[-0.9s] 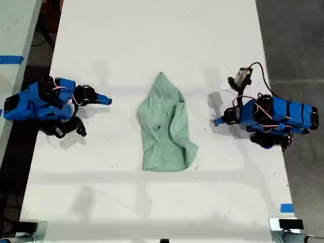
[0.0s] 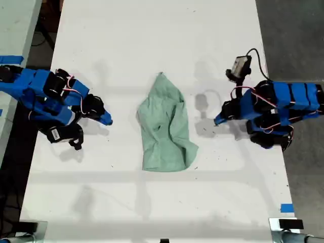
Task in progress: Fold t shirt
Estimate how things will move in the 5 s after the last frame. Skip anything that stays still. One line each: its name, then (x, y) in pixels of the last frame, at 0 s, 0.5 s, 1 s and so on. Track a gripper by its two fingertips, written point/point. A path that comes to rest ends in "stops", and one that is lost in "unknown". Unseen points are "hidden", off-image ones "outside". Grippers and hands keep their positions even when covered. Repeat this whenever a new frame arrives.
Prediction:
green t-shirt: (166, 129) (166, 129) (166, 129) (165, 128) (162, 130) (160, 125) (161, 112) stops
robot's left gripper: (109, 124)/(109, 124) (135, 160)/(141, 163) (142, 169)/(148, 172) (146, 163)/(151, 165) (145, 162)/(146, 162) (152, 126)/(152, 126) (147, 88)/(150, 89) (143, 95)/(151, 96) (130, 67)/(134, 67) (103, 106)/(103, 106) (108, 121)/(110, 120)
robot's right gripper: (216, 122)/(217, 122) (196, 144)/(206, 141) (188, 156)/(198, 153) (189, 158)/(199, 154) (183, 162)/(184, 161) (169, 132)/(170, 132) (186, 95)/(187, 95) (194, 100)/(211, 98) (207, 88)/(221, 89) (222, 119)/(223, 119) (218, 131)/(222, 130)

